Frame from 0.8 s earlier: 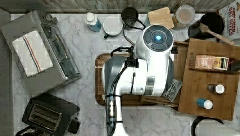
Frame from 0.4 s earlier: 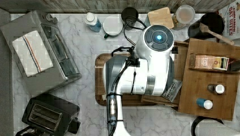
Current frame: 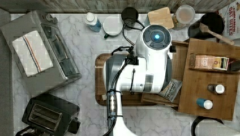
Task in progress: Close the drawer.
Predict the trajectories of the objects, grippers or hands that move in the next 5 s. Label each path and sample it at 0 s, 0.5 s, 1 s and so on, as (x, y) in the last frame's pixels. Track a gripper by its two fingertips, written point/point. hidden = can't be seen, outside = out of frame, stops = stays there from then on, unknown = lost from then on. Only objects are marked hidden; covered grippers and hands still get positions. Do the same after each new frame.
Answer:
wooden drawer with black handle: (166, 71) (166, 71) (166, 71) (166, 71) (166, 71) (166, 71) (168, 72) (178, 73) (191, 75) (197, 76) (198, 76)
gripper: (141, 63)/(138, 61) (139, 60)/(137, 58) (131, 61)/(128, 59) (124, 56)/(121, 55) (126, 62)/(123, 61) (129, 65)/(126, 65) (135, 64)/(132, 64) (143, 66)/(141, 65) (162, 69)/(159, 69) (173, 71)/(170, 70) (173, 71)/(170, 70)

